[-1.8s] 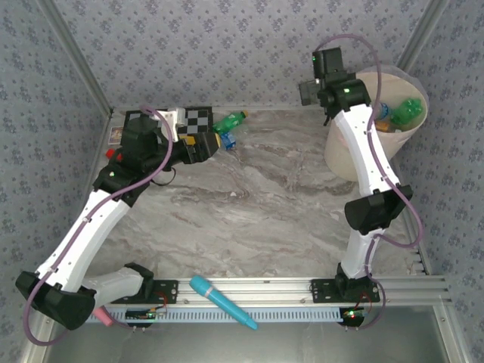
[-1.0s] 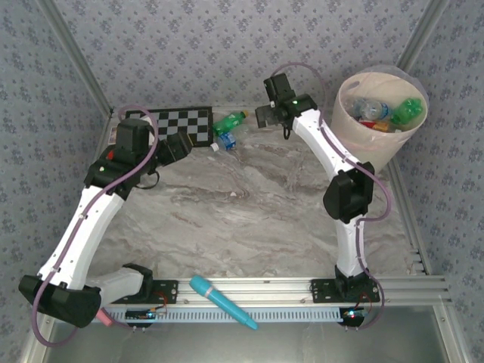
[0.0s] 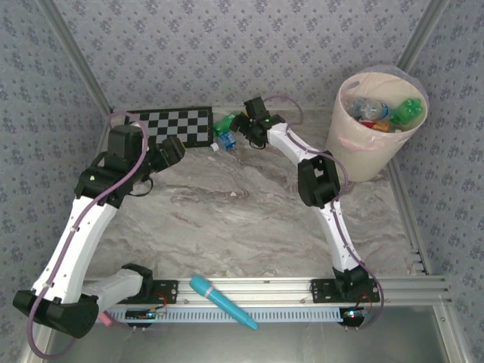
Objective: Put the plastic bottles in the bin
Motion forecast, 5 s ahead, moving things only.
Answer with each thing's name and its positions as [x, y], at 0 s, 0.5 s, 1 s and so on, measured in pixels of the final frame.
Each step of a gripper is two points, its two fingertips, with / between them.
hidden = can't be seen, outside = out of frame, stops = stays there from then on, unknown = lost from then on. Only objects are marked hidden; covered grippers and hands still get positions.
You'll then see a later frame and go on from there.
clear bottle with blue label: [233, 137] [238, 142] [244, 147] [250, 152] [267, 121] [302, 93] [351, 81] [379, 78] [385, 81] [381, 87] [377, 91]
robot's left gripper: [150, 160]/[176, 147] [150, 162]/[176, 148] [152, 165]/[178, 151] [152, 166]/[178, 152] [154, 162]/[179, 149] [169, 148]/[196, 141] [181, 145]/[210, 142] [195, 140]/[223, 141] stops
robot's right gripper: [236, 127]/[253, 138] [235, 128]/[249, 140] [238, 137]/[252, 145] [245, 146]/[257, 150] [255, 115]/[267, 122] [305, 74]/[314, 86] [367, 64]/[370, 81] [398, 68]/[396, 85] [407, 74]/[405, 91] [407, 72]/[401, 104] [405, 62]/[401, 95]

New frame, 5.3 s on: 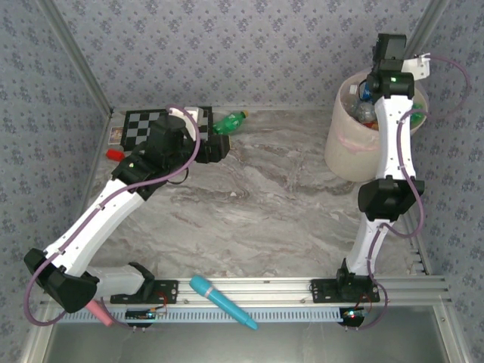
green bottle with yellow cap: [229, 123] [229, 123] [229, 123] [229, 123] [232, 123] [236, 124] [239, 125] [240, 127] [251, 120] [265, 122] [266, 127]
robot's left gripper: [195, 137]/[224, 138] [190, 138]/[218, 137] [196, 133]/[221, 132] [212, 112]/[234, 112] [211, 119]/[233, 120] [226, 130]/[243, 135] [230, 135]/[242, 139] [229, 141]/[241, 144] [240, 138]/[253, 142] [250, 140]/[263, 147] [252, 144]/[265, 152]
robot's right gripper: [390, 54]/[392, 86] [336, 71]/[354, 95] [293, 99]/[321, 110] [309, 108]/[339, 118] [324, 112]/[355, 124] [327, 115]/[356, 129] [332, 119]/[359, 135] [328, 121]/[356, 135] [310, 111]/[324, 120] [278, 96]/[287, 104] [269, 105]/[275, 110]

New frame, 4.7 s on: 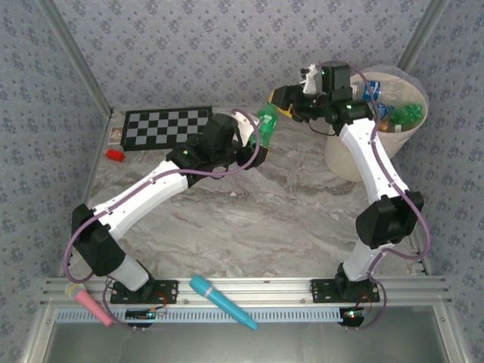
green bottle with yellow cap: [265, 124] [266, 129] [315, 107] [373, 91] [376, 90] [362, 101] [355, 109] [352, 110] [350, 109] stops
robot's left gripper: [251, 142]/[264, 149] [249, 143]/[267, 154] [236, 131]/[262, 144] [227, 133]/[253, 144] [222, 133]/[248, 143] [219, 134]/[244, 143] [218, 136]/[244, 144] [217, 139]/[242, 147] [198, 138]/[226, 140] [144, 170]/[173, 164] [121, 187]/[149, 179]
robot's right gripper: [271, 100]/[278, 107] [270, 106]/[273, 109] [328, 81]/[331, 85] [401, 63]/[406, 68] [400, 60]/[407, 63] [370, 74]/[376, 76] [359, 96]/[365, 98] [346, 86]/[376, 95] [333, 86]/[366, 90] [286, 152]/[313, 145] [309, 177]/[335, 173]

